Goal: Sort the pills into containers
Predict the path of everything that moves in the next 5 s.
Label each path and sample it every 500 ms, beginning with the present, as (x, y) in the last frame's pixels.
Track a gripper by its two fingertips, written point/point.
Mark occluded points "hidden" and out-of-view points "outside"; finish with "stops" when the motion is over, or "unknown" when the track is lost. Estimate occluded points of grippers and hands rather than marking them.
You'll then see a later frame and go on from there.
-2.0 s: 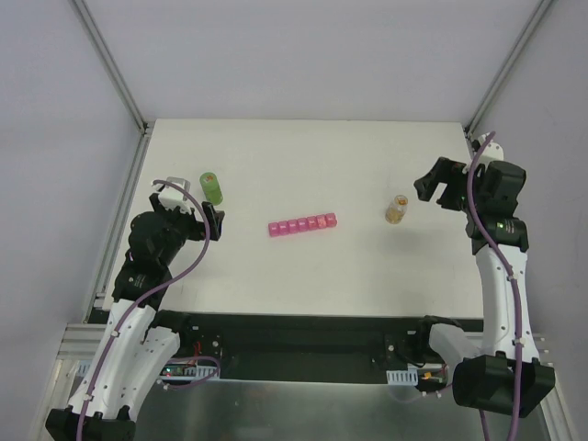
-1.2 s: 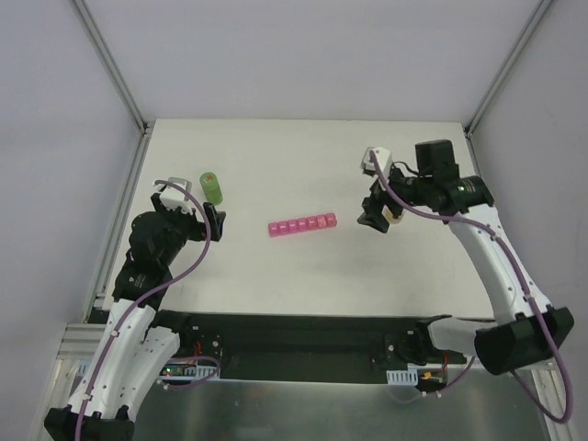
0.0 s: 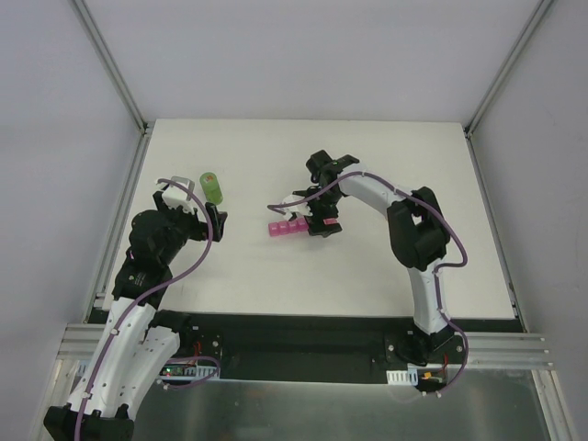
pink pill organizer: (302, 225) (302, 225) (304, 236) (309, 243) (313, 248) stops
robot's left gripper: (192, 203)/(226, 211) (192, 203)/(226, 211) (196, 203)/(229, 213) (216, 206)/(244, 226) (224, 209)/(249, 233) (226, 211)/(250, 236) (225, 211)/(250, 236) (226, 211)/(250, 236) (235, 218)/(256, 247) (257, 238)/(269, 271) (273, 249)/(281, 282)
robot's right gripper: (324, 236)/(313, 212) (325, 238)/(316, 219) (327, 240)/(321, 228) (336, 249)/(328, 237) (324, 251)/(314, 228) (317, 255)/(308, 234) (317, 257)/(309, 240) (316, 256)/(311, 244) stops

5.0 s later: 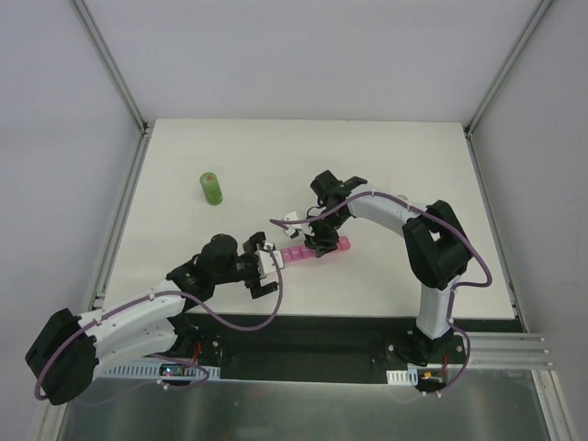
pink pill organizer: (315, 250) (313, 252) (313, 255) (314, 258) (309, 262) stops
robot's left gripper: (273, 249)/(281, 282) (281, 244)/(289, 276) (286, 252)/(291, 273) (287, 255)/(290, 267) (286, 257)/(288, 269) stops
robot's right gripper: (316, 256)/(312, 245) (315, 257)/(310, 246) (312, 261)/(307, 249) (313, 263)/(308, 251) (314, 265)/(308, 255) (316, 257)/(310, 239) (312, 272)/(306, 248) (310, 269)/(305, 247) (314, 257)/(311, 239) (309, 247)/(310, 233) (307, 244)/(308, 229)

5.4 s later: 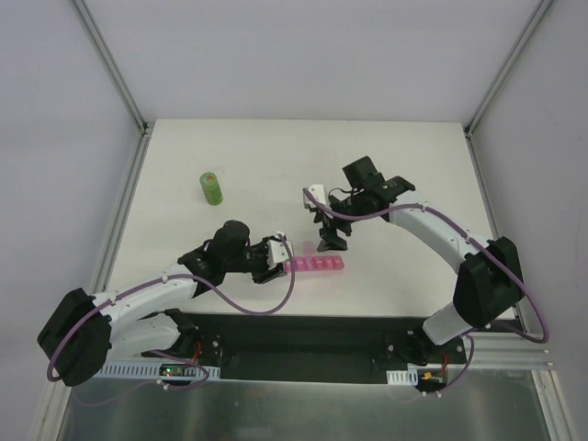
pink pill organizer: (309, 264) (309, 258) (311, 253) (311, 252) (314, 242) (314, 234) stops
robot's left gripper: (286, 259)/(288, 271) (285, 255)/(288, 267) (286, 249)/(289, 262) (285, 248)/(288, 261) (275, 227)/(285, 258) (251, 214)/(268, 244) (248, 213)/(266, 243) (240, 209)/(263, 239) stops
robot's right gripper: (318, 250)/(315, 223) (327, 266)/(319, 239) (322, 270)/(314, 248) (319, 263)/(315, 251) (324, 254)/(322, 242) (324, 242)/(321, 231) (327, 242)/(321, 224) (329, 228)/(328, 204) (313, 223)/(314, 221) stops

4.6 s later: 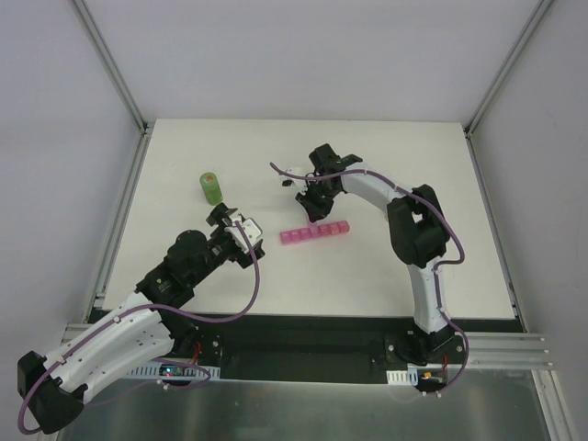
green pill bottle: (211, 188) (211, 188) (211, 188) hidden (211, 188) (211, 188) (212, 188) (223, 186) (271, 200) (299, 215) (309, 219)
robot's left gripper: (238, 208)/(262, 237) (238, 208)/(262, 237) (232, 205)/(258, 231) (196, 189)/(228, 194) (192, 208)/(220, 205) (194, 191)/(220, 192) (203, 187)/(225, 188) (210, 187)/(223, 189) (271, 189)/(281, 197) (296, 217)/(305, 222) (307, 218)/(316, 223)
robot's right gripper: (311, 221)/(312, 219) (311, 222)/(312, 220) (310, 223)/(311, 218) (340, 224)/(349, 193) (345, 229)/(355, 202) (344, 236)/(351, 210) (344, 236)/(351, 210) (343, 237)/(350, 211) (328, 249)/(336, 223) (315, 243)/(323, 215) (312, 244)/(320, 218)

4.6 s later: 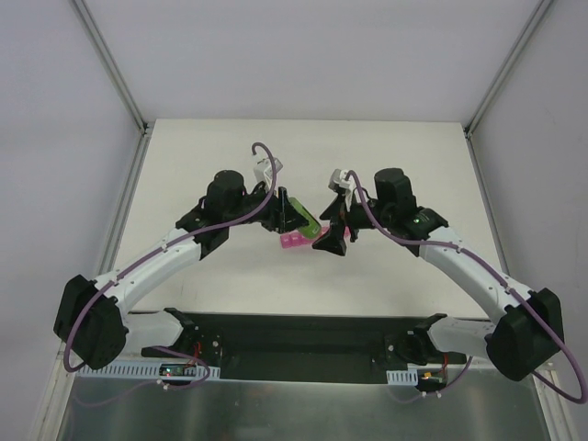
green pill bottle: (303, 218) (310, 220) (310, 214) (312, 207) (316, 203) (318, 203) (318, 202) (319, 200) (318, 197) (313, 212) (314, 221)
robot's left gripper: (300, 215)/(309, 220) (308, 218)/(317, 222) (307, 212)/(316, 216) (311, 204)/(323, 209) (316, 201)/(328, 207) (318, 203)/(329, 208) (318, 205)/(327, 209) (321, 200)/(330, 204) (308, 195)/(325, 203) (301, 200)/(321, 208) (310, 207)/(321, 213)
robot's right gripper: (312, 245)/(320, 218) (312, 243)/(320, 219) (309, 235)/(314, 223) (308, 231)/(312, 221) (312, 225)/(316, 217) (312, 226)/(317, 218) (312, 228)/(317, 218) (310, 226)/(315, 215) (310, 219)/(314, 210) (309, 240)/(309, 226) (312, 245)/(312, 231)

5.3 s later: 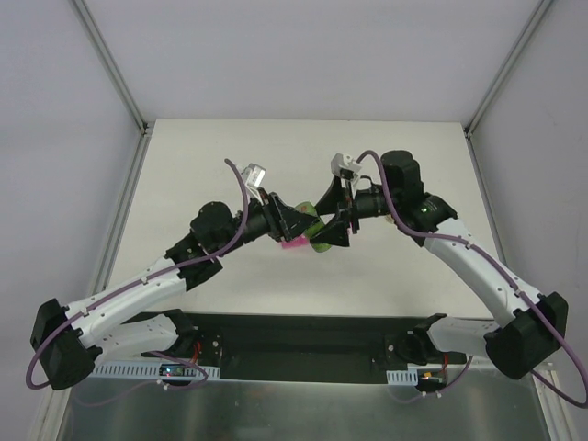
green pill bottle: (313, 227) (306, 214) (306, 213) (306, 213) (306, 213) (313, 226) (318, 239) (317, 239) (318, 238) (316, 230) (312, 217)
robot's left gripper: (308, 211)/(317, 215) (297, 199)/(304, 203) (297, 197)/(305, 201) (297, 197)/(305, 201) (297, 197)/(305, 201) (269, 195)/(288, 209) (292, 216)/(308, 235) (304, 217)/(313, 250) (309, 226)/(312, 235) (307, 216)/(315, 225) (299, 202)/(311, 202)
robot's right gripper: (310, 239)/(309, 215) (302, 229)/(302, 208) (298, 230)/(297, 215) (296, 231)/(294, 215) (296, 231)/(294, 218) (306, 245)/(303, 228) (313, 258)/(306, 240) (313, 258)/(306, 241) (313, 258)/(306, 242) (309, 248)/(307, 231) (305, 230)/(308, 213)

